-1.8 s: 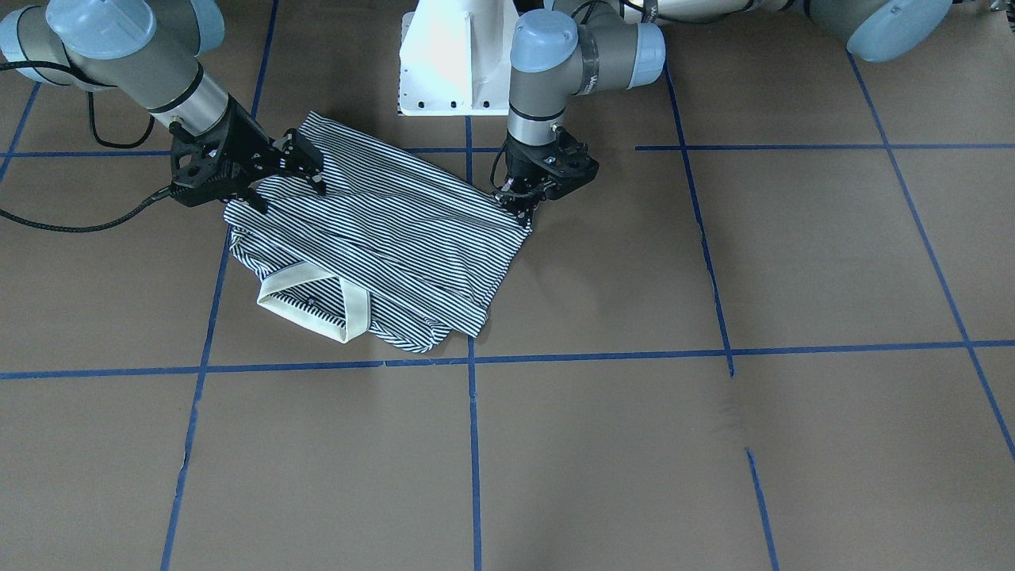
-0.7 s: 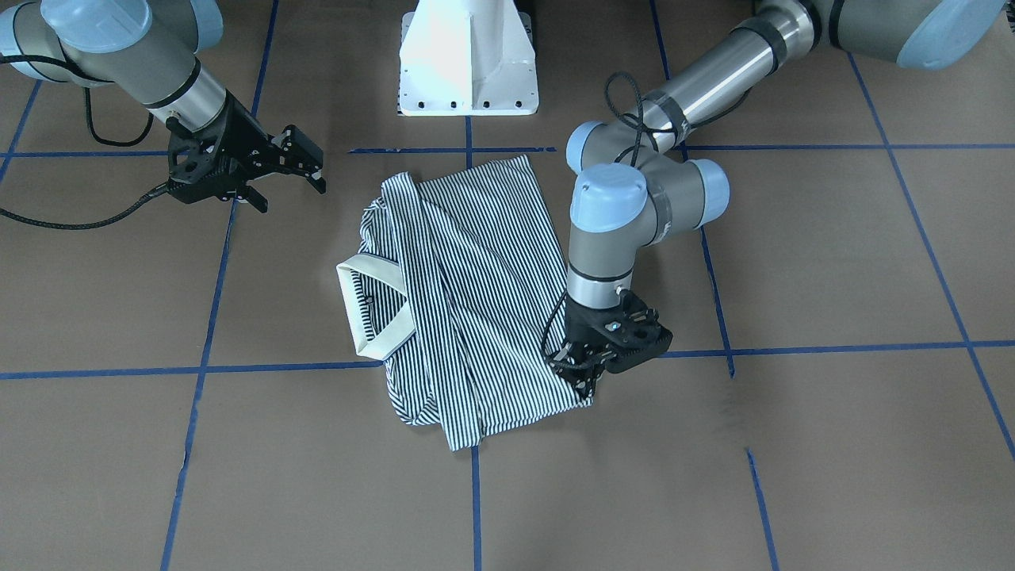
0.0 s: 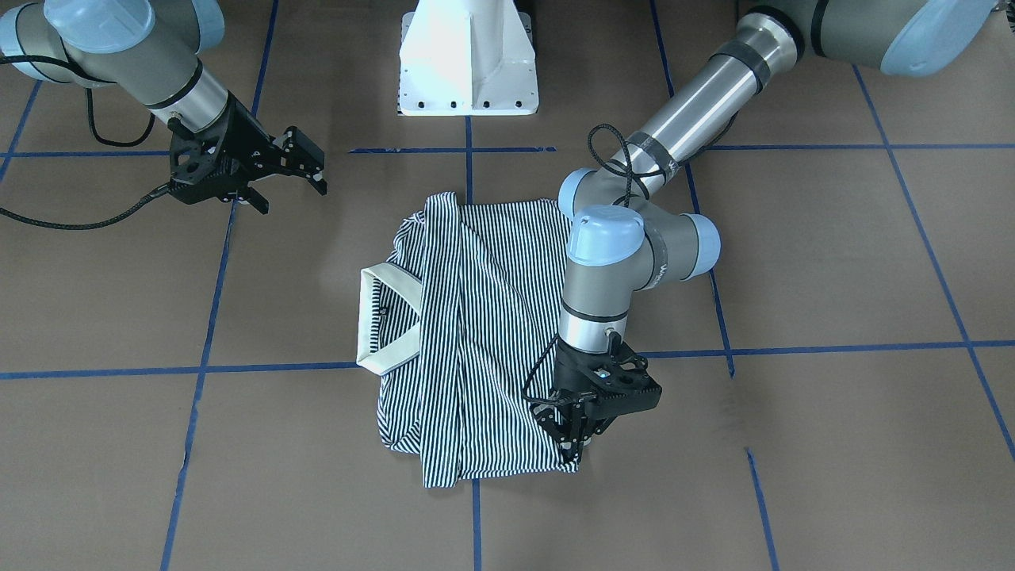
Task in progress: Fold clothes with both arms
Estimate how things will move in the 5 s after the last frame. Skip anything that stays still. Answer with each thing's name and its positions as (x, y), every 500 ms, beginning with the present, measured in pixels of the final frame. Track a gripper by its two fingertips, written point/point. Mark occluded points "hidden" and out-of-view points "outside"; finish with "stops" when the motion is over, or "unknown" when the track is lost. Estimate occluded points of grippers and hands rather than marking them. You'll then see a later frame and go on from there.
striped shirt with white collar: (481, 338) (486, 345) (492, 352) stops
robot's left gripper: (572, 460)/(570, 460) (578, 474)/(576, 474) (589, 480)/(586, 480) (623, 481)/(571, 491) (652, 430)/(590, 436) (684, 359)/(623, 364) (704, 326)/(645, 329) stops
robot's right gripper: (324, 191)/(270, 210) (324, 193)/(270, 211) (323, 195)/(269, 213) (324, 200)/(269, 218) (361, 221)/(303, 237) (423, 227)/(366, 245) (486, 206)/(437, 230) (486, 192)/(447, 218) (482, 199)/(452, 220) (480, 207)/(451, 226) (470, 211)/(445, 228)

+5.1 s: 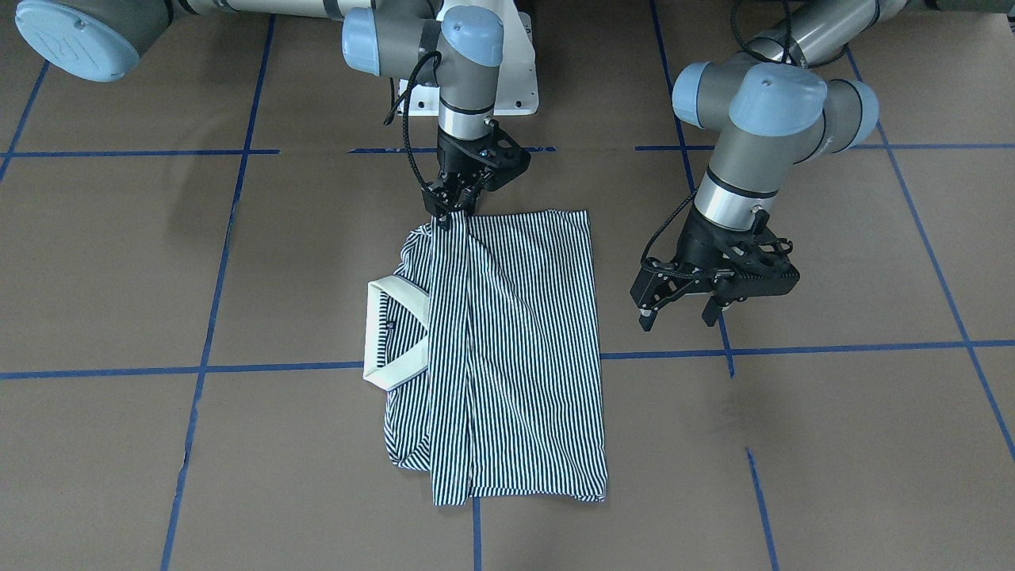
striped shirt with white collar: (495, 355) (495, 355) (495, 355) (487, 349) (477, 340) stops
robot's right gripper: (469, 212)/(445, 228) (462, 214)/(445, 225) (451, 215)/(447, 218) (445, 223)/(444, 224) (388, 232)/(387, 233) (363, 195)/(359, 195) (393, 214)/(348, 216) (424, 303)/(364, 308) (440, 348)/(380, 356) (430, 353)/(373, 364) (425, 352)/(369, 364)

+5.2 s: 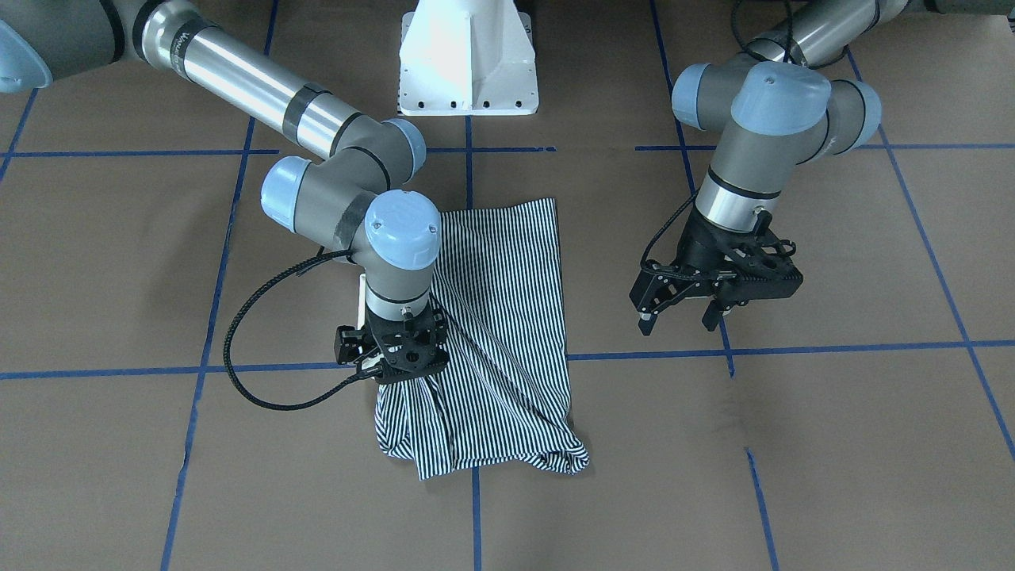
striped shirt with white collar: (471, 339) (434, 351) (409, 358) stops
robot's left gripper: (704, 329)/(645, 332) (699, 329)/(640, 331) (696, 328)/(636, 330) (695, 327)/(635, 330) (694, 322)/(633, 323) (692, 320)/(632, 321) (691, 320)/(630, 321) (687, 321)/(626, 321) (647, 357)/(586, 357) (591, 314)/(534, 311) (546, 245)/(500, 253)
robot's right gripper: (418, 356)/(361, 368) (350, 384)/(289, 400) (299, 410)/(231, 433) (356, 421)/(289, 443) (389, 430)/(327, 453) (375, 436)/(314, 458) (322, 465)/(255, 489) (258, 495)/(182, 524) (284, 470)/(207, 497) (292, 437)/(219, 455) (283, 429)/(212, 443)

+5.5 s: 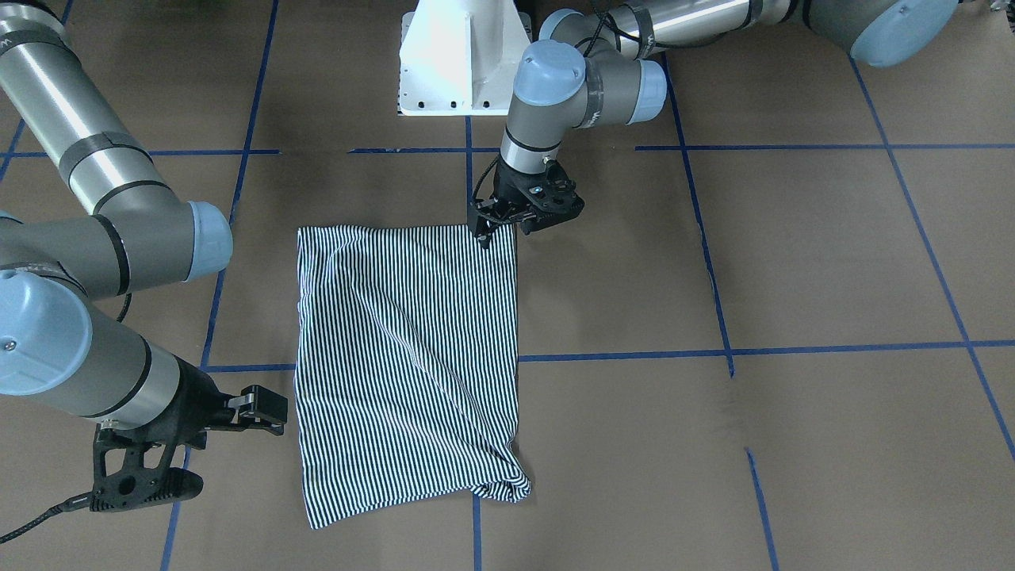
striped shirt with white collar: (408, 365) (408, 365) (408, 365) (410, 363) (415, 359) (423, 349) (430, 341) stops
robot's left gripper: (522, 233)/(484, 246) (519, 227)/(483, 241) (514, 229)/(485, 239) (500, 234)/(498, 235) (522, 208)/(521, 209) (529, 199)/(528, 199) stops
robot's right gripper: (281, 428)/(209, 442) (278, 428)/(207, 441) (276, 428)/(205, 441) (274, 427)/(203, 440) (310, 384)/(246, 386) (371, 297)/(321, 280) (394, 236)/(354, 210) (415, 223)/(375, 198) (412, 240)/(373, 215) (408, 240)/(377, 220) (406, 231)/(402, 228)

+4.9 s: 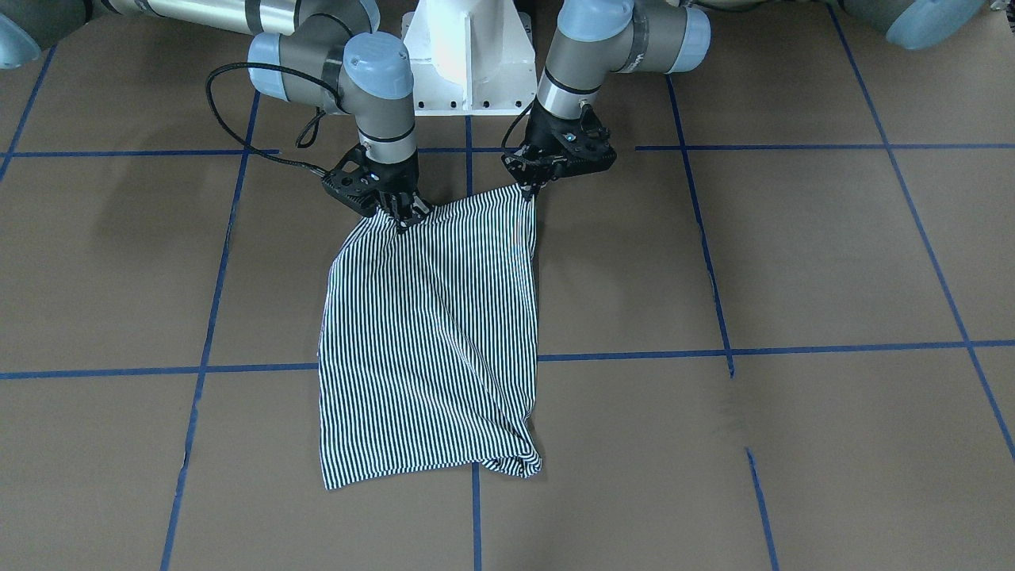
striped shirt with white collar: (430, 341) (439, 318) (449, 296) (456, 296) (460, 321) (456, 341) stops
robot's left gripper: (528, 200)/(526, 200) (524, 194)/(523, 194) (524, 148)/(523, 148) (521, 134)/(519, 134) (533, 205)/(531, 205) (543, 285)/(542, 285) (594, 405)/(568, 423) (678, 433)/(637, 466) (755, 424)/(716, 454) (778, 420)/(739, 449) (780, 419)/(741, 448)
robot's right gripper: (405, 232)/(398, 228) (412, 227)/(410, 225) (412, 189)/(410, 188) (427, 193)/(425, 193) (425, 286)/(422, 285) (427, 361)/(424, 360) (433, 434)/(395, 424) (424, 446)/(358, 439) (448, 375)/(382, 372) (449, 349)/(389, 351) (440, 376)/(381, 380)

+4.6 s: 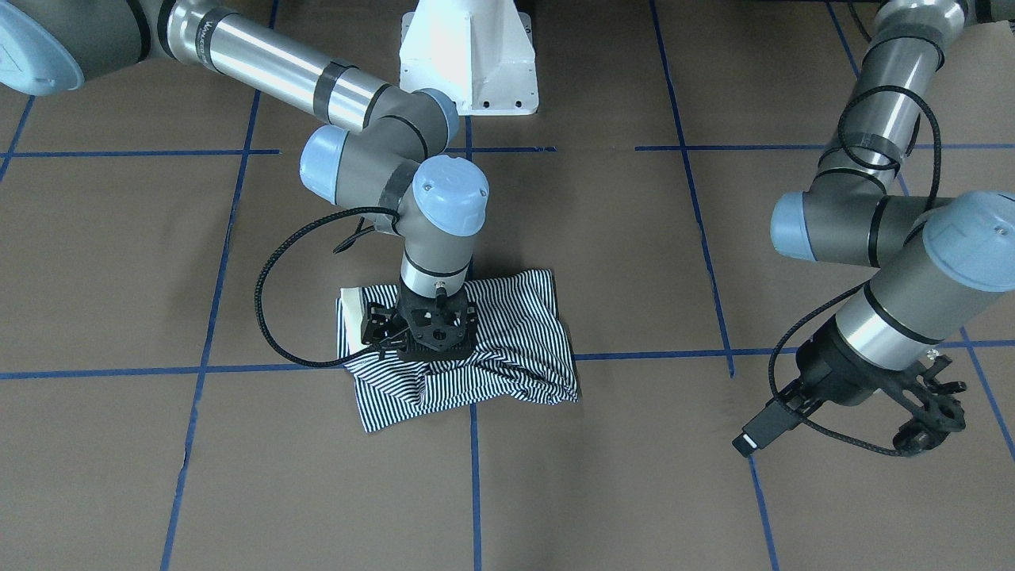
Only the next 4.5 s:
robot's left gripper: (778, 420)/(740, 449) (780, 418)/(742, 447) (778, 417)/(740, 446) (777, 416)/(738, 445) (810, 402)/(767, 421) (999, 403)/(940, 406) outside outside outside outside
robot's right gripper: (444, 354)/(385, 357) (436, 386)/(377, 390) (383, 437)/(320, 446) (334, 477)/(262, 493) (308, 472)/(229, 494) (162, 408)/(68, 431) outside outside outside outside

